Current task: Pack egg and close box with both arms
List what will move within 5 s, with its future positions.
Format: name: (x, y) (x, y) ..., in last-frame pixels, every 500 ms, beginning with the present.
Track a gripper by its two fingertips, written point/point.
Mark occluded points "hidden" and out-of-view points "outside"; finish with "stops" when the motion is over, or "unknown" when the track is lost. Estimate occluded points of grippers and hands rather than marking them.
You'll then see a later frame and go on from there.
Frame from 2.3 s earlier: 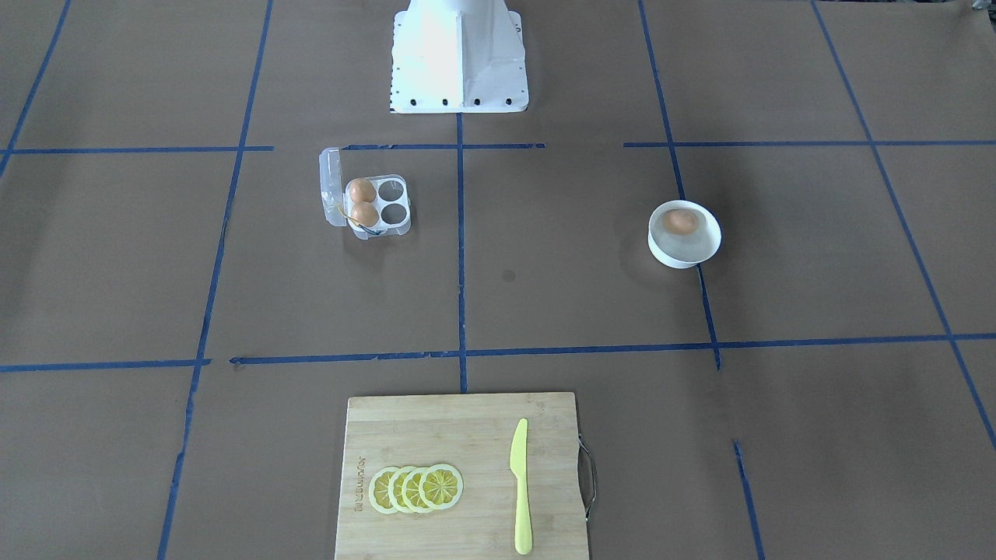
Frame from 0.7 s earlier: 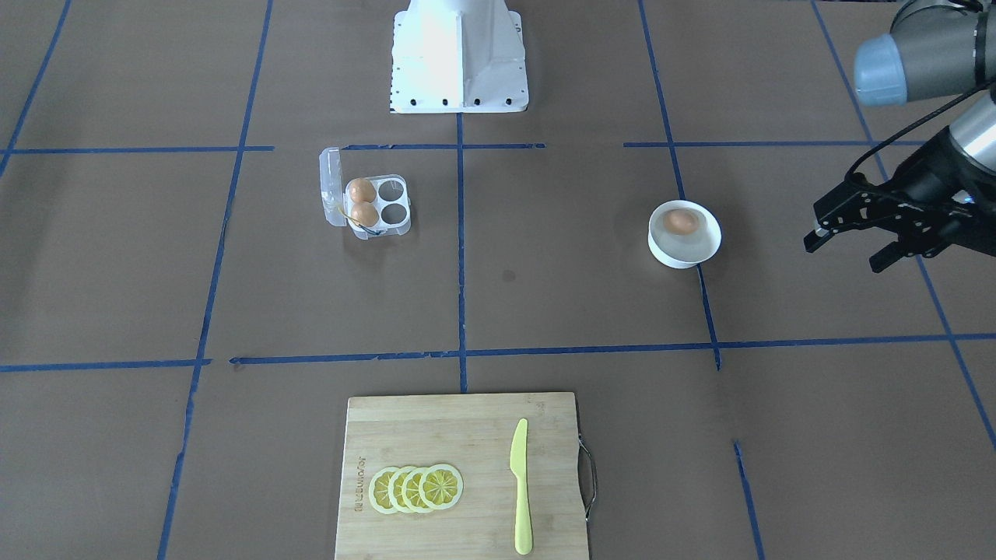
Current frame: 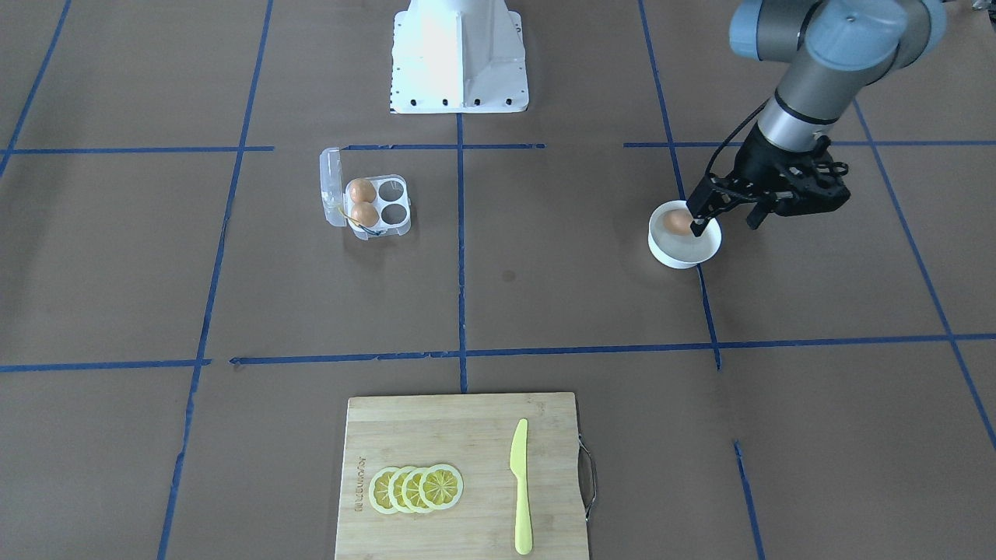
robot's left gripper: (749, 226)/(697, 232) (721, 229)/(674, 237) (711, 228)/(668, 236) (705, 227)/(663, 235) (695, 222)/(655, 230) (694, 216)/(654, 226) (693, 216)/(654, 226) (690, 217)/(653, 226) stops

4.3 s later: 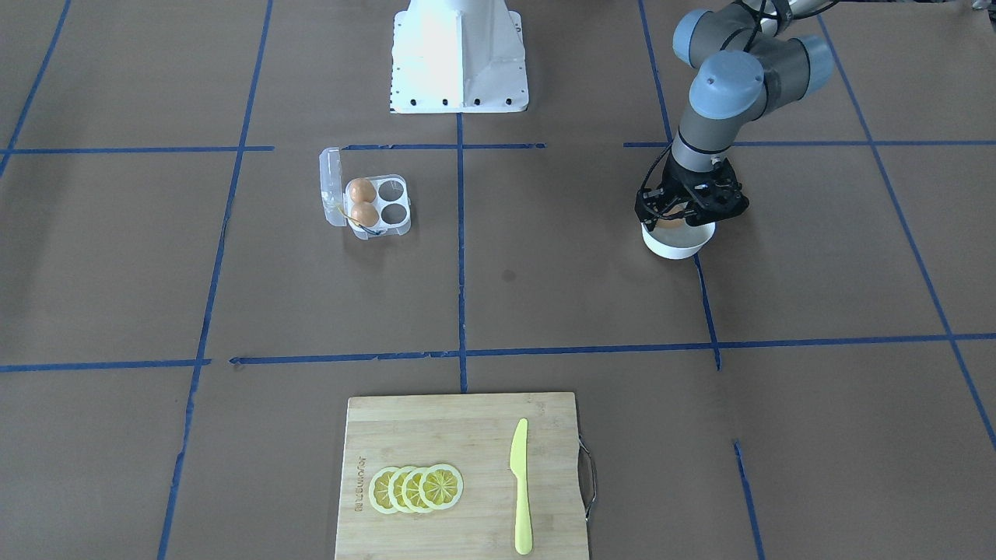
brown egg: (672, 216) (671, 215) (671, 213) (675, 210) (680, 207) (638, 205) (590, 204) (520, 199) (450, 194) (394, 191) (391, 195)
robot's left gripper: (686, 218)/(650, 227) (685, 219)/(650, 227) (680, 217)/(648, 226) (675, 216)/(643, 226) (692, 211)/(659, 224) (685, 215)/(650, 227) (604, 211)/(571, 217) (483, 193)/(453, 194) (426, 194)/(397, 194) (403, 195)/(374, 194) (398, 201)/(369, 201)

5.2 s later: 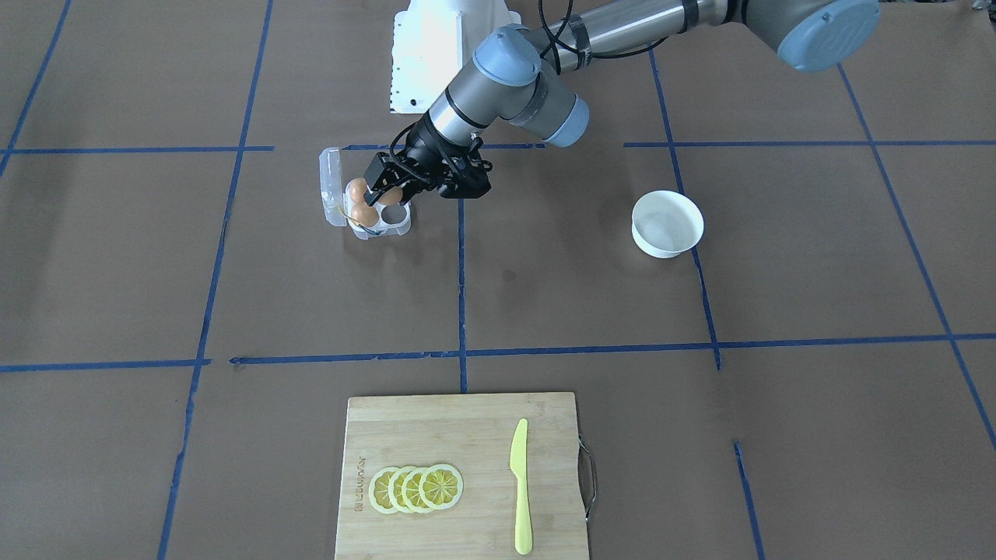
robot's left gripper: (398, 201)/(369, 201) (405, 196)/(362, 194) (426, 206)/(381, 204) (499, 220)/(449, 219) (606, 220)/(549, 223) (707, 244)/(642, 245) (761, 256)/(692, 257) (770, 259)/(702, 261) (793, 265)/(725, 264) (880, 271)/(808, 266) outside/(947, 249)
robot's right gripper: outside outside outside outside (102, 210)/(47, 218) (240, 196)/(212, 201) (308, 196)/(308, 196) (380, 188)/(380, 188) (438, 174)/(415, 183) (381, 199)/(321, 208) (208, 241)/(134, 253)

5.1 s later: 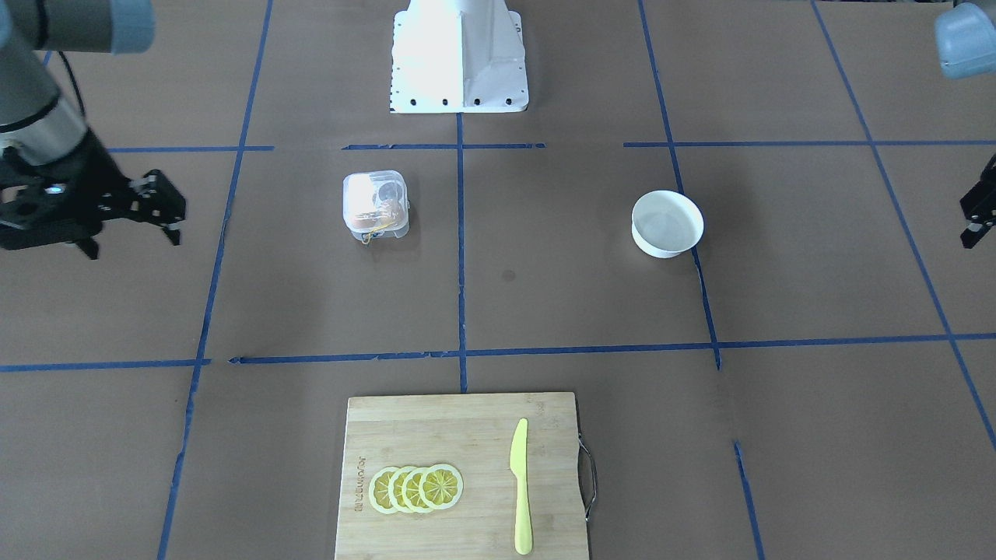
robot's left gripper: outside/(966, 245) outside outside outside outside stops
robot's right gripper: (172, 242)/(95, 256) outside outside outside outside outside outside outside outside outside outside

